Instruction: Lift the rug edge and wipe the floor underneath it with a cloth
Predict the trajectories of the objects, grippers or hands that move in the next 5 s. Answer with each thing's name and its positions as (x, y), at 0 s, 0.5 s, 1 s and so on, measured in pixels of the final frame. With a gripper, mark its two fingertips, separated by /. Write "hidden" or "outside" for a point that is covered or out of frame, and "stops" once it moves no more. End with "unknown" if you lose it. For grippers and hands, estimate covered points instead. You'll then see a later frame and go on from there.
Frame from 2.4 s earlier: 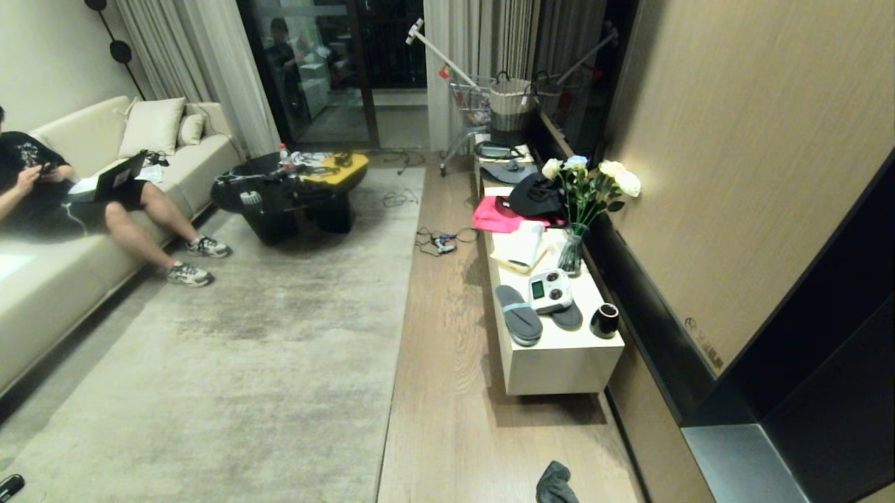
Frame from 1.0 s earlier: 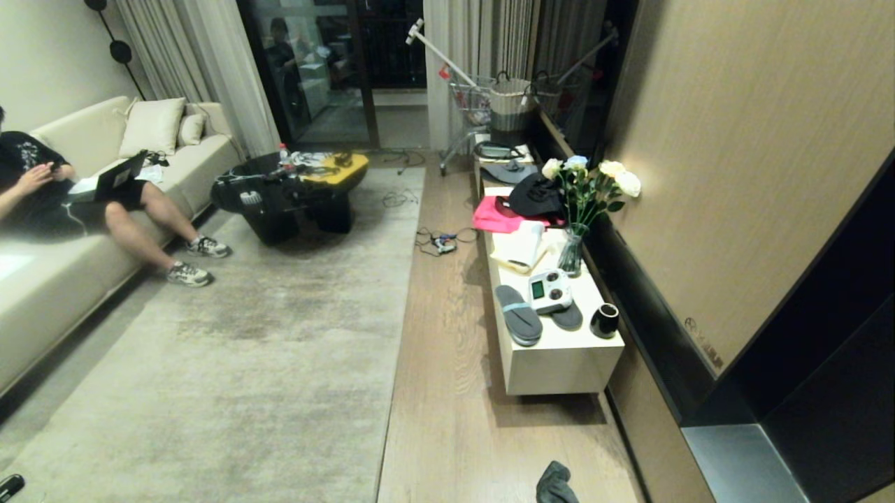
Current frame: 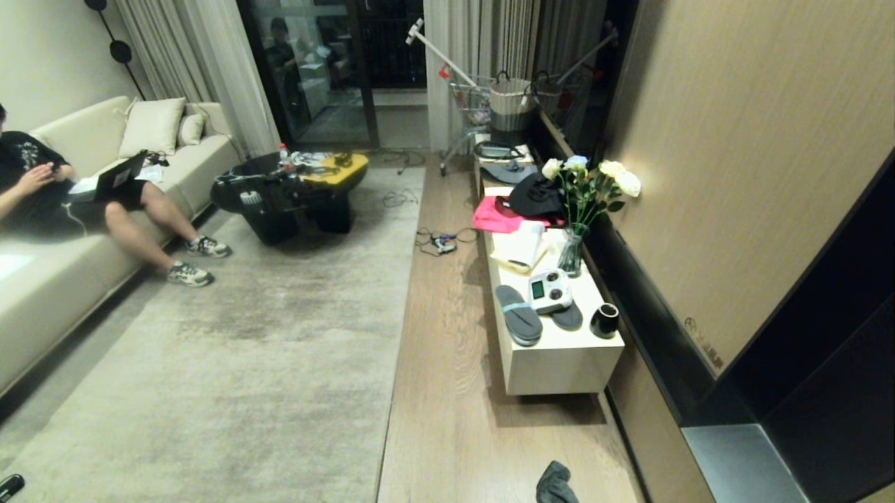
dark grey cloth: (557, 488) (558, 487) (560, 484) (563, 480) (567, 476) (571, 471) (576, 463) (580, 454) stops

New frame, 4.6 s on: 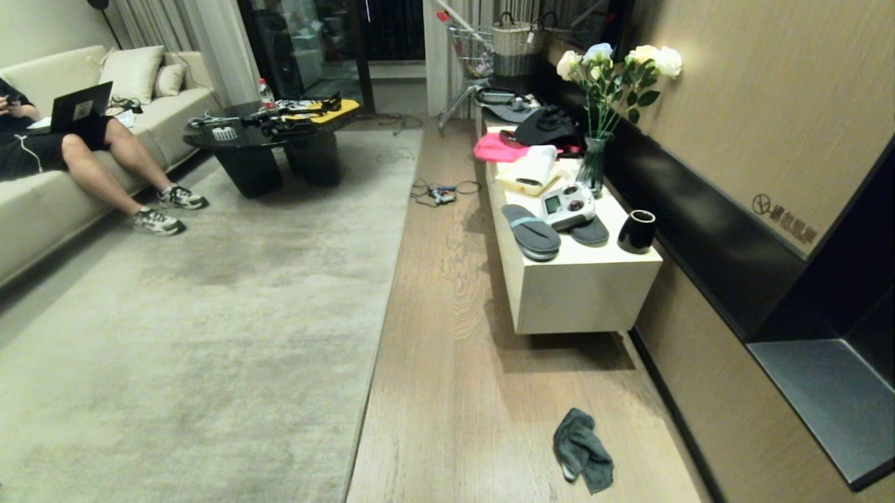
dark grey cloth: (583, 450) (583, 450) (583, 450) (583, 450) (583, 450) (583, 450) (583, 450) (583, 435) (585, 414) (586, 391) (589, 372)

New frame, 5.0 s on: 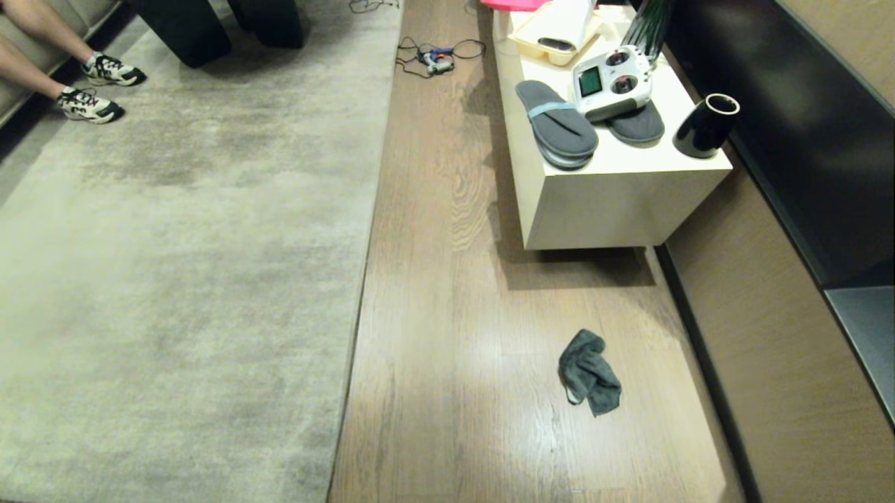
dark grey cloth: (589, 372) (593, 353) (599, 334) (606, 316) (614, 298) (625, 280) (638, 262) (655, 244) (670, 232) stops

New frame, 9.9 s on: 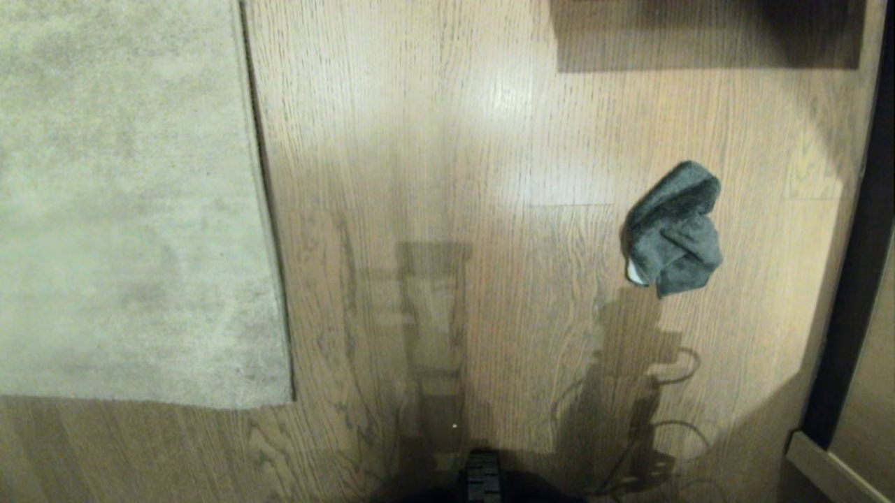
robot's right gripper: outside outside outside outside (851, 434)/(853, 433) (765, 438)/(767, 437) (703, 367)/(704, 366) (673, 321)/(701, 318) (648, 303)/(688, 296) (641, 288)/(687, 278) (642, 267)/(692, 254)

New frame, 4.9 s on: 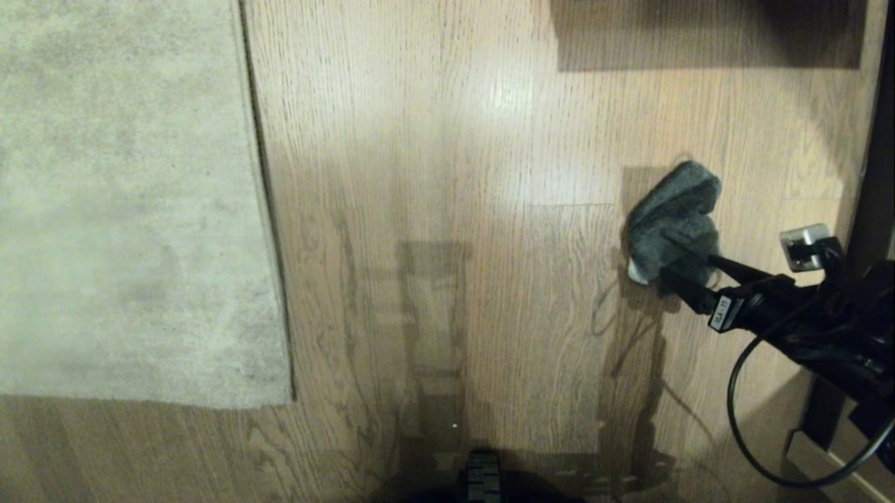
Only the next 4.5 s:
dark grey cloth: (673, 231) (673, 231) (673, 231) (671, 229) (677, 226) (689, 234) (703, 262) (743, 287) (790, 318) (837, 349)
robot's right gripper: (640, 273)/(689, 262) (648, 257)/(701, 243) (652, 231)/(707, 218) (647, 229)/(700, 217) (651, 223)/(689, 215) (665, 228)/(677, 226) (690, 252)/(694, 251) (740, 285)/(745, 284) (792, 314)/(797, 313) (852, 332)/(859, 332)

